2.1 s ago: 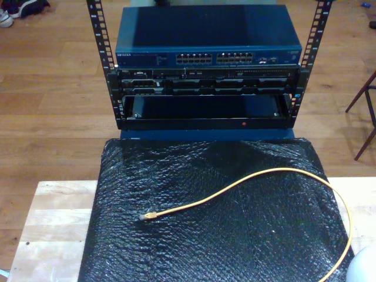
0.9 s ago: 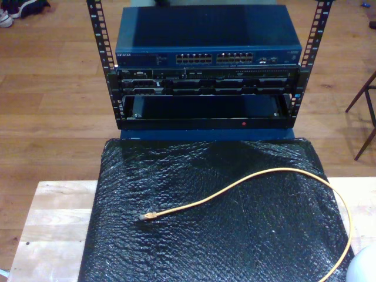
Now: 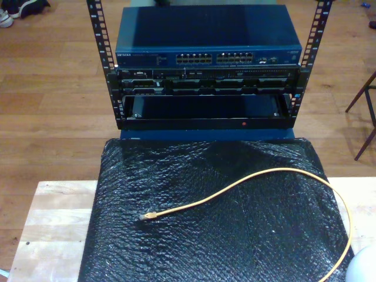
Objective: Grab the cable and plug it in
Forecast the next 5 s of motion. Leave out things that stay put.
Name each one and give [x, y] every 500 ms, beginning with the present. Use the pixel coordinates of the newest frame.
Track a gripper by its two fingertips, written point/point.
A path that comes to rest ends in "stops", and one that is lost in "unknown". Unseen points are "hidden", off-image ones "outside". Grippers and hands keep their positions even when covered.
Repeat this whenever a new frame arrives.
robot's left gripper: outside outside outside outside outside outside [54, 269]/outside [58, 268]/outside stops
robot's right gripper: outside outside outside outside outside outside outside outside outside [371, 185]/[358, 145] [304, 181]/[292, 143]

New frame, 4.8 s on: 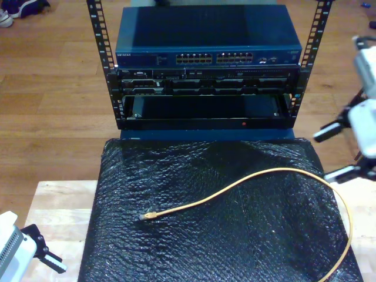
robot's right gripper: [334, 179]/[321, 141] [262, 188]/[252, 151] [206, 194]/[199, 159] [177, 219]/[166, 185] [164, 232]/[155, 198] [161, 233]/[156, 201] [159, 227]/[155, 205] [157, 222]/[154, 209] [156, 218]/[153, 206] [160, 223]/[158, 210] [164, 217]/[162, 208]

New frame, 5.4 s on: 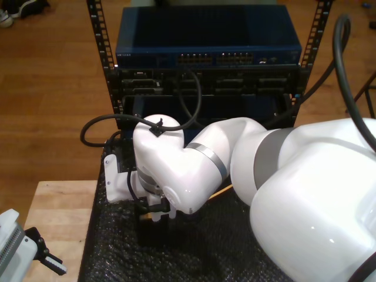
robot's right gripper: [163, 218]/[161, 207] [162, 220]/[160, 210] [161, 220]/[159, 211] [160, 219]/[159, 213] [160, 218]/[159, 213] [162, 204]/[161, 200] [166, 204]/[166, 201] [169, 219]/[166, 203] [167, 224]/[164, 207] [165, 221]/[162, 208] [164, 218]/[163, 212]

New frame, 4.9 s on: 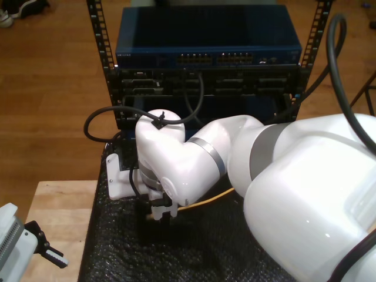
yellow ethernet cable: [270, 172] [270, 172] [273, 170] [279, 169] [302, 171] [306, 172] stops
robot's left gripper: [62, 265]/outside [62, 265]/outside [63, 256]/outside [90, 234]/[74, 276] [132, 199]/[122, 237] [155, 169]/[150, 205] [164, 138]/[164, 171] [188, 135]/[187, 168] [189, 140]/[189, 168] [191, 145]/[191, 164] [192, 153]/[192, 162]
robot's right gripper: [164, 218]/[163, 210] [164, 216]/[163, 211] [165, 203]/[164, 198] [173, 189]/[173, 185] [202, 169]/[202, 164] [216, 169]/[216, 164] [211, 165]/[211, 160] stops

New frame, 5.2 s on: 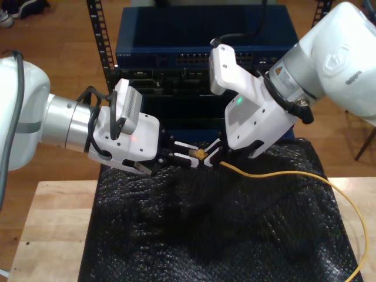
yellow ethernet cable: [305, 173] [305, 173] [305, 173] [305, 174] [305, 176] [304, 179] [299, 182] [288, 184] [277, 187] [271, 191] [267, 196]
robot's left gripper: [193, 154]/[193, 161] [193, 154]/[193, 161] [193, 155]/[193, 161] [194, 156]/[194, 160] [194, 156]/[194, 160] [203, 156]/[203, 160] [191, 154]/[190, 156] [163, 137]/[162, 139] [158, 142]/[156, 143] [157, 142]/[154, 144] [153, 137]/[150, 138]
robot's right gripper: [210, 163]/[209, 159] [210, 163]/[209, 159] [210, 164]/[210, 159] [210, 164]/[210, 159] [216, 171]/[212, 136] [216, 166]/[210, 127] [220, 156]/[213, 109] [226, 165]/[213, 111] [208, 159]/[195, 102] [191, 159]/[177, 101] [182, 162]/[166, 104]

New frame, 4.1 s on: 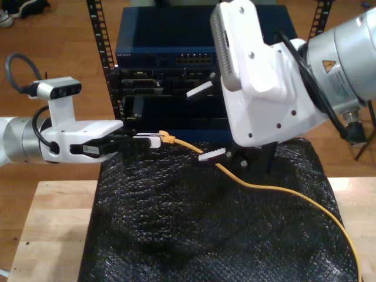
yellow ethernet cable: [275, 188] [270, 192] [266, 197] [261, 198] [255, 198] [252, 198] stops
robot's left gripper: [158, 143]/[156, 144] [157, 140]/[154, 142] [153, 137]/[149, 138] [151, 139]/[148, 139] [147, 136]/[143, 136] [145, 132]/[140, 133] stops
robot's right gripper: [205, 158]/[192, 101] [184, 162]/[171, 103] [182, 163]/[166, 105] [173, 159]/[158, 100] [169, 159]/[154, 100] [163, 155]/[151, 108] [161, 144]/[155, 112] [158, 143]/[153, 117] [157, 142]/[152, 118] [155, 141]/[151, 120] [154, 139]/[151, 122]

